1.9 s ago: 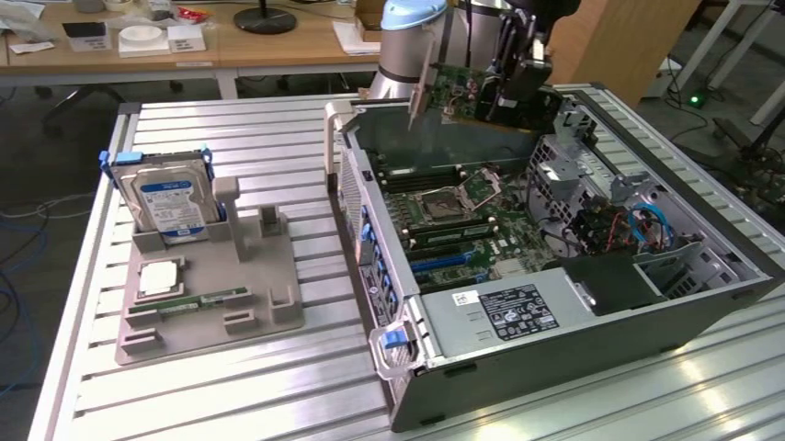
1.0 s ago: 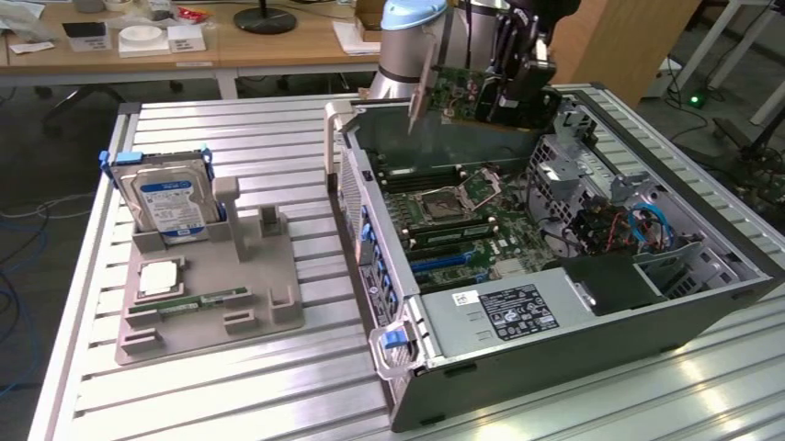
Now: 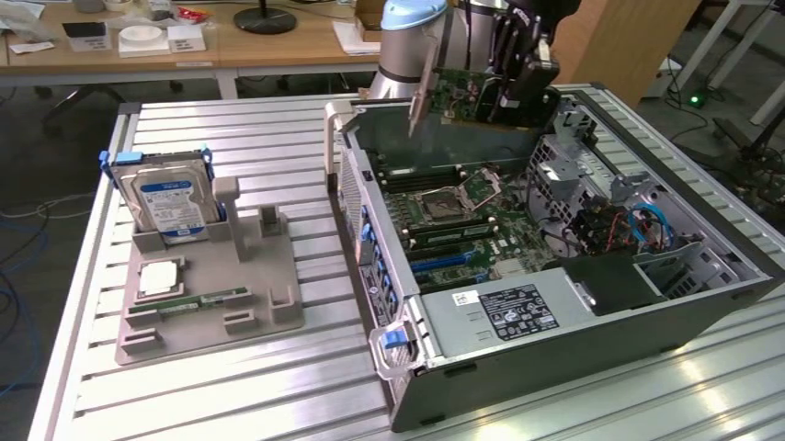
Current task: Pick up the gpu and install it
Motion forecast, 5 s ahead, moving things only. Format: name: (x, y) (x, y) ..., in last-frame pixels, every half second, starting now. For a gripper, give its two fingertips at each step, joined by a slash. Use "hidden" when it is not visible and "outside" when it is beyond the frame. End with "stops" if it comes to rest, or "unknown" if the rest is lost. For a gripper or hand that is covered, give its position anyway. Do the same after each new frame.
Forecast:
green and black graphics card: (486, 99) (486, 99) (486, 99) (488, 100) (490, 102) (493, 106) (494, 110) (494, 112) (493, 114) (492, 116) (492, 120)
gripper: (493, 111)/(497, 120) (493, 111)/(497, 120) (493, 111)/(498, 120) (493, 113)/(499, 122) (498, 113)/(504, 123) (500, 116)/(506, 125) (501, 121)/(507, 130) (500, 122)/(506, 132) (498, 122)/(504, 132) (498, 125)/(504, 135) (497, 129)/(503, 138)

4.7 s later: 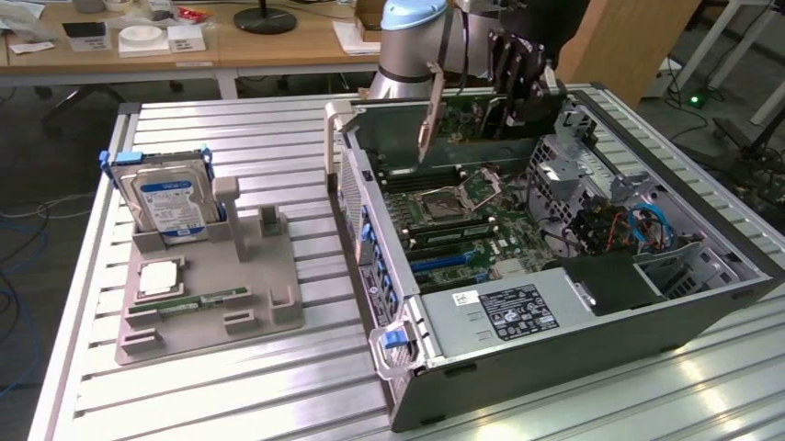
green and black graphics card: (492, 116) (492, 123) (490, 128) (487, 132) (485, 139) (481, 143) (477, 147) (475, 151) (473, 157) (471, 164) (471, 168)
gripper: (497, 126)/(503, 136) (498, 131)/(504, 141) (499, 136)/(505, 146) (495, 140)/(501, 150) (495, 147)/(502, 157) (491, 149)/(497, 159) (487, 152)/(493, 163) (484, 156)/(490, 167) (483, 160)/(489, 171) (481, 166)/(487, 177) (480, 170)/(486, 181)

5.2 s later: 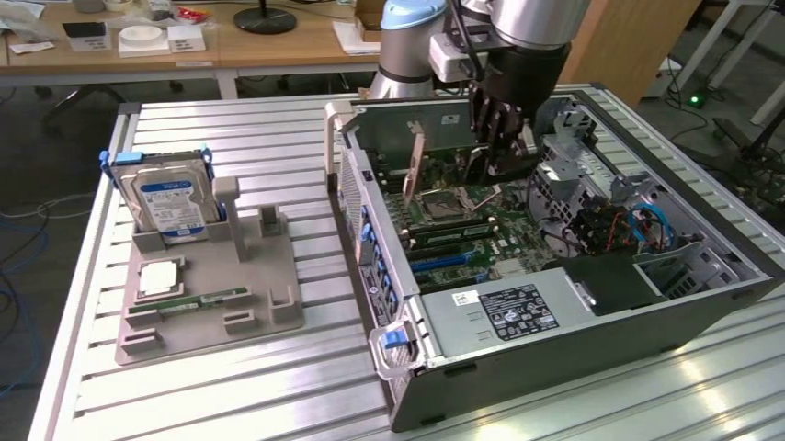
green and black graphics card: (471, 169) (470, 174) (469, 178) (468, 181) (467, 184) (466, 189) (465, 193) (463, 198) (462, 201) (461, 204) (458, 209)
gripper: (480, 171)/(486, 182) (480, 175)/(486, 186) (480, 179)/(486, 190) (479, 182)/(485, 193) (477, 185)/(483, 196) (476, 189)/(481, 200) (474, 194)/(479, 205) (472, 199)/(477, 210) (471, 201)/(477, 211) (470, 204)/(475, 215) (466, 208)/(471, 218)

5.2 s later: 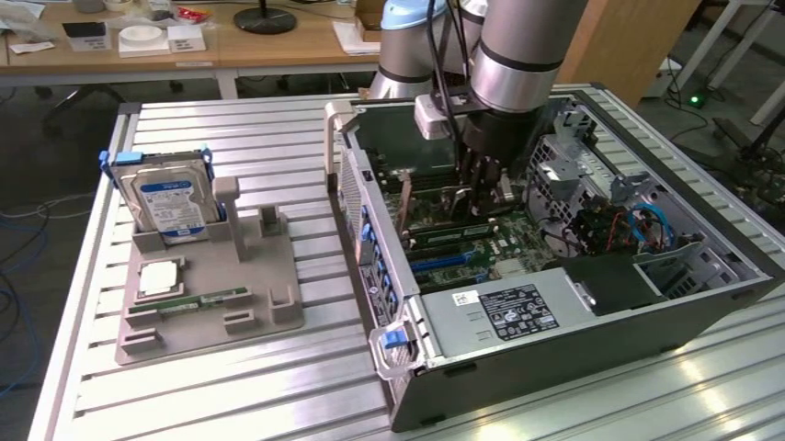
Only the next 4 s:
green and black graphics card: (457, 211) (456, 213) (455, 214) (454, 217) (453, 220) (453, 222) (453, 223) stops
gripper: (466, 209)/(471, 220) (465, 213)/(470, 224) (463, 215)/(467, 226) (461, 217)/(466, 227) (461, 219)/(466, 230) (461, 222)/(466, 233) stops

